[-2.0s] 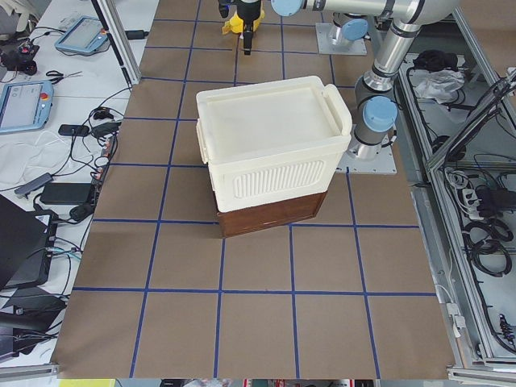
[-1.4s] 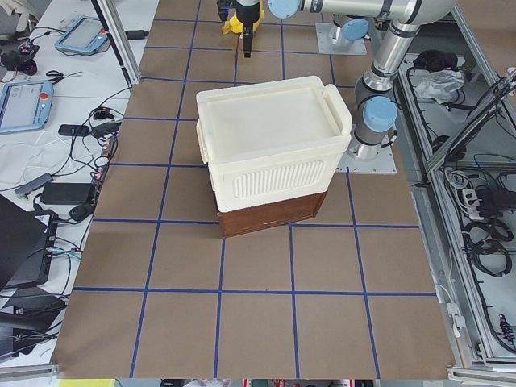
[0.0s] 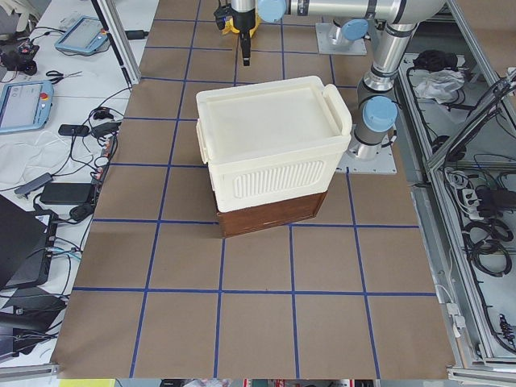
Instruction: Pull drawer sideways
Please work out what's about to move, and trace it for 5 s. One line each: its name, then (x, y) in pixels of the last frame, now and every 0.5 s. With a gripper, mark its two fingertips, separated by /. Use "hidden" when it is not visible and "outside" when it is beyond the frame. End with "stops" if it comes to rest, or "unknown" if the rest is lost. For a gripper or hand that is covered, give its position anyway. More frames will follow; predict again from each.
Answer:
black two-finger gripper: (247, 65)/(247, 63) (248, 87)/(248, 84) (249, 109)/(249, 105) (250, 118)/(250, 114) (251, 122)/(251, 121) (253, 126)/(253, 126) stops

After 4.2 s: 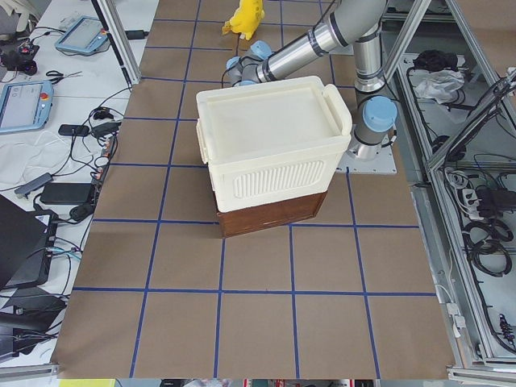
black two-finger gripper: (255, 128)/(255, 128) (255, 127)/(255, 127) (254, 127)/(254, 127) (254, 127)/(254, 127) (254, 126)/(254, 126) (253, 123)/(253, 123) (252, 120)/(252, 120) (252, 119)/(252, 119) stops

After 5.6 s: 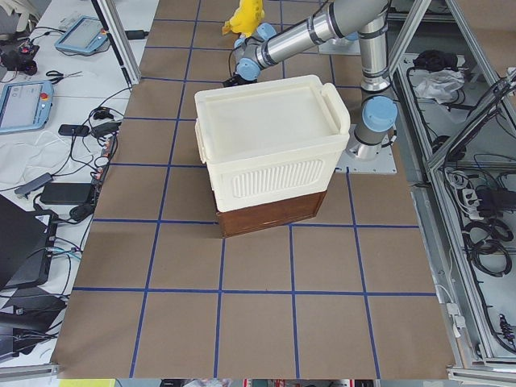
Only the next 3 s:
black two-finger gripper: (252, 113)/(252, 112) (252, 111)/(252, 109) (252, 110)/(252, 106) (253, 100)/(252, 95) (253, 75)/(251, 67) (247, 67)/(247, 60) (242, 59)/(242, 52)

